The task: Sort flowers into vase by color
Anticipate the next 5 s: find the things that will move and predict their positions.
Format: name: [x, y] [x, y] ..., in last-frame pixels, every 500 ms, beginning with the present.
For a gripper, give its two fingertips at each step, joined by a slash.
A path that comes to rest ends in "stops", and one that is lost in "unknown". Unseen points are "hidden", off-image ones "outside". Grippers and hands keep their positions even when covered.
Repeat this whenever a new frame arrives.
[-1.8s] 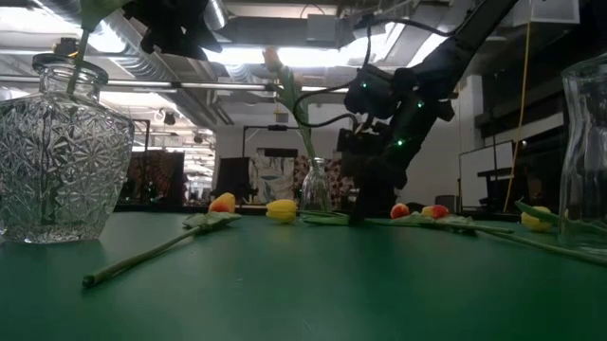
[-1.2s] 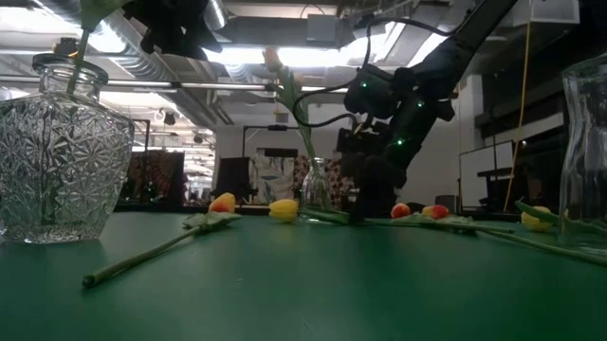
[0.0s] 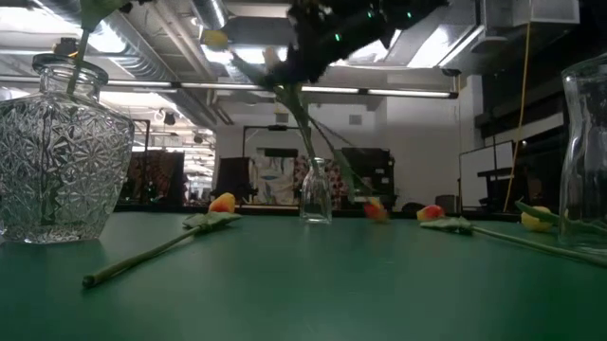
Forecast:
red and yellow tulip: [347, 173] [321, 192] [292, 209] [279, 215] stops
robot's right gripper: [263, 77]/[263, 77] outside outside outside outside outside outside outside outside outside outside

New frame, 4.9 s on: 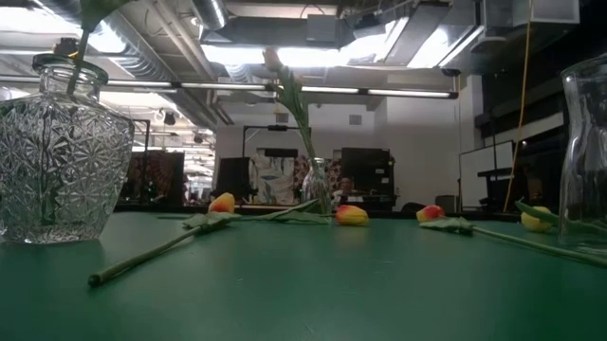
yellow tulip: hidden hidden [74, 8] [75, 20] [75, 32] [76, 39] [77, 45] [77, 50] [76, 56] [75, 66] [74, 77]

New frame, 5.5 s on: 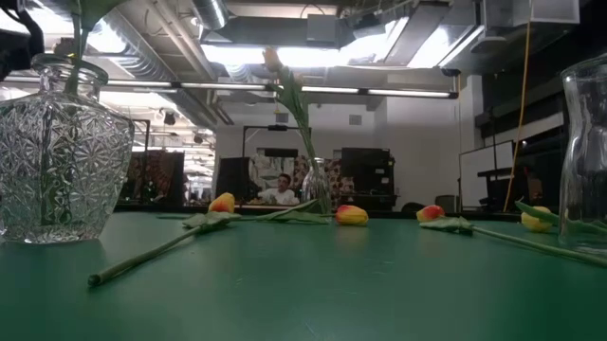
red and yellow tulip: [279, 215] [279, 215] [279, 215] [279, 215] [279, 215] [279, 215] [278, 215] [283, 214] [298, 156] [330, 101] [382, 66]
robot's right gripper: outside [315, 22]/[325, 34] [279, 107]/[289, 111] [249, 149]/[256, 147] [248, 188]/[256, 183] [249, 212]/[257, 206] [254, 214]/[256, 213] [256, 207]/[256, 207] [248, 153]/[248, 153] [309, 98]/[309, 98] [341, 63]/[341, 63]

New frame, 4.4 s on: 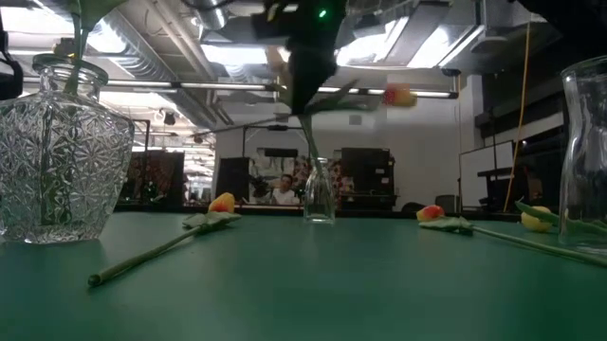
red and yellow tulip: [320, 108] [371, 73] [423, 38] [473, 15] [507, 39] [492, 31] [474, 21] hidden hidden [567, 24] [580, 27]
robot's right gripper: [293, 107]/[293, 107] [338, 68]/[338, 68] [364, 11]/[364, 11] outside [500, 29]/[500, 29] outside outside outside outside outside outside

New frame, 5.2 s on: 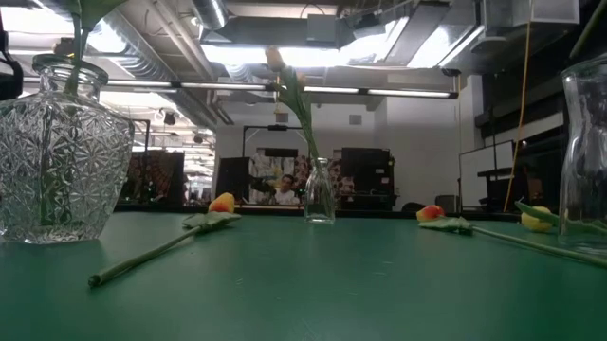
red and yellow tulip: [588, 28] [585, 36] [584, 41] [588, 47] [593, 57] [599, 66] [597, 66] [592, 63] [576, 63] [561, 63] [561, 66]
tall smooth glass vase: [586, 156] [586, 156] [586, 156] [587, 156] [588, 156] [590, 156] [589, 157] [587, 157] [573, 158] [559, 159] [559, 159]

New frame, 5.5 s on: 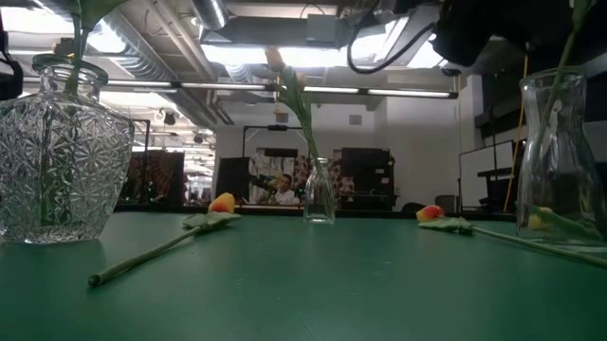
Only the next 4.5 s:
red and yellow tulip: [561, 68] [562, 72] [564, 97] [565, 114] stops
robot's right gripper: [567, 19]/[567, 19] [560, 32]/[560, 32] [555, 19]/[569, 36] outside/[481, 10] [415, 13]/[428, 22] [439, 95]/[456, 99] [421, 144]/[447, 151] [423, 182]/[448, 191] [422, 203]/[447, 212] [432, 216]/[449, 221]

